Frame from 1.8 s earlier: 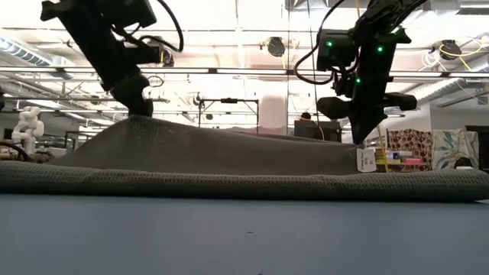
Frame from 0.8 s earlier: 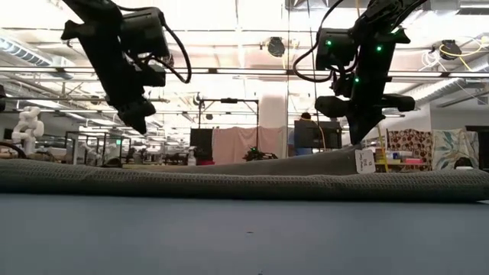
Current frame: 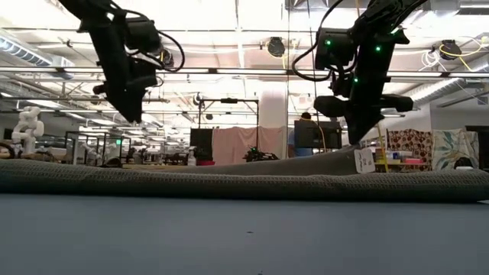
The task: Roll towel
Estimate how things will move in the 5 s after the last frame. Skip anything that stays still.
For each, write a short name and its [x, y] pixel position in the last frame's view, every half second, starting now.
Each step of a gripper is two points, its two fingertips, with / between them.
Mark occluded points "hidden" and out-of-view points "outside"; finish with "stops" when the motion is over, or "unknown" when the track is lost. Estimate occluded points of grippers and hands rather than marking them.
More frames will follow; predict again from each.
robot's left gripper: [132, 120]/[139, 120] [137, 123]/[144, 122] [148, 118]/[154, 111] [162, 110]/[166, 100] [155, 101]/[161, 86] [133, 147]/[137, 140] [109, 145]/[109, 139] [160, 138]/[162, 135] [116, 185]/[118, 184] [180, 126]/[182, 121] [162, 184]/[165, 183]
robot's right gripper: [353, 143]/[354, 143] [353, 137]/[368, 135] [326, 119]/[340, 124] [348, 164]/[358, 170] [344, 161]/[351, 168] [342, 182]/[348, 186] [337, 147]/[343, 156] [284, 122]/[288, 127] [286, 171]/[286, 171] [272, 141]/[272, 141] [300, 185]/[300, 185]

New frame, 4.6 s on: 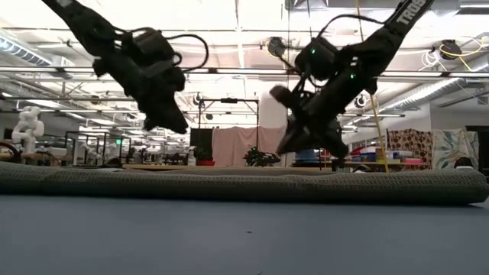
grey waffle-weave towel: [235, 184] [234, 185] [217, 183] [217, 183] [215, 183] [212, 183] [206, 183] [203, 183] [203, 183] [204, 184] [208, 185]
robot's left gripper: [184, 132]/[185, 126] [162, 180]/[165, 178] [176, 148]/[178, 144] [143, 187]/[147, 184] [155, 157]/[160, 154] [112, 179]/[118, 180] [145, 137]/[151, 136] [147, 128]/[151, 122] [132, 155]/[134, 149] [70, 176]/[70, 170] [178, 109]/[176, 94]
robot's right gripper: [276, 153]/[276, 153] [301, 182]/[301, 182] [293, 158]/[293, 158] [322, 184]/[322, 184] [293, 166]/[293, 166] [303, 184]/[303, 184] [282, 135]/[282, 135] [283, 129]/[283, 129] [308, 154]/[308, 154] [339, 204]/[339, 204] [282, 130]/[282, 130]

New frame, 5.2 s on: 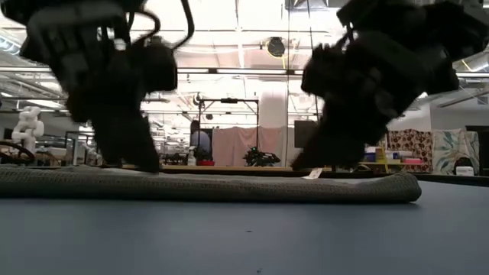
grey waffle-weave towel: [209, 185] [209, 185] [209, 185] [230, 187] [258, 192] [260, 193] [261, 194] [262, 196] [255, 196] [248, 196] [240, 196]
robot's left gripper: [157, 171]/[155, 160] [152, 109]/[157, 95] [63, 173]/[70, 171] [105, 193]/[105, 192] [150, 174]/[150, 174] [174, 119]/[174, 118] [116, 176]/[117, 176] [150, 171]/[150, 172] [169, 132]/[170, 131] [142, 178]/[142, 178] [150, 190]/[150, 190]
robot's right gripper: [292, 165]/[292, 165] [291, 128]/[291, 128] [278, 141]/[278, 141] [310, 194]/[310, 194] [370, 197]/[370, 197] [329, 133]/[329, 133] [357, 177]/[357, 177] [373, 200]/[373, 200] [366, 156]/[366, 156] [361, 202]/[361, 202] [366, 202]/[366, 202]

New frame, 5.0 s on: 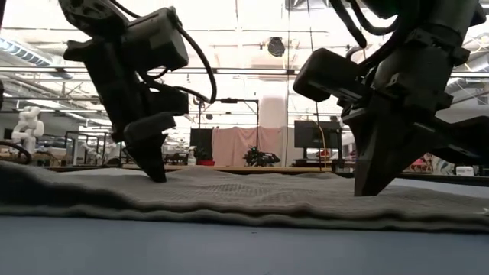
robot's left gripper: [150, 190]/[150, 190] [159, 135]/[160, 135] [150, 111]/[150, 110] [161, 97]/[161, 96] [182, 87]/[182, 86] [211, 54]/[211, 53] [204, 55]/[204, 54] [210, 59]/[210, 58] [212, 60]/[212, 53] [232, 65]/[234, 56] [234, 63]/[236, 52]
robot's right gripper: [366, 202]/[366, 202] [352, 152]/[352, 152] [389, 99]/[390, 100] [370, 90]/[371, 91] [356, 98]/[356, 99] [313, 80]/[313, 80] [313, 82]/[313, 83] [322, 91]/[323, 91] [384, 83]/[383, 84] outside outside

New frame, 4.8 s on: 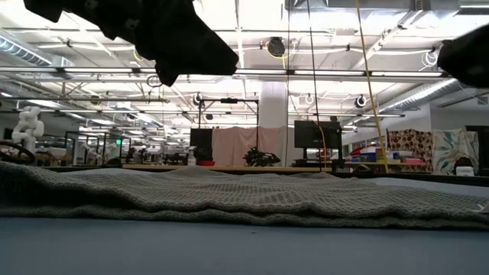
robot's left gripper: [234, 68]/[235, 58] [234, 48]/[234, 34] [235, 33]/[235, 17] [229, 31]/[229, 15] [157, 99]/[144, 89] [22, 159]/outside [30, 192]/outside outside outside outside [3, 203]/outside

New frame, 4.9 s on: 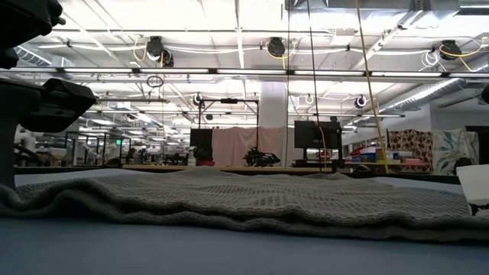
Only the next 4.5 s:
grey waffle-weave towel: [246, 202] [244, 174] [258, 123] [262, 118] [259, 144] [254, 158] [247, 163] [240, 169] [236, 173] [239, 177]
robot's left gripper: [2, 209]/outside [15, 96]/[10, 95] outside outside [175, 73]/[175, 73] [175, 109]/[175, 109] [176, 110]/[176, 111] [183, 123]/[183, 124] [184, 125]/[184, 126] [183, 124]/[186, 126]
robot's right gripper: outside outside outside [455, 6]/[454, 7] [357, 92]/[357, 92] [321, 111]/[321, 111] [314, 130]/[314, 130] [315, 154]/[315, 154] [313, 153]/[314, 148] [317, 126]/[318, 121]

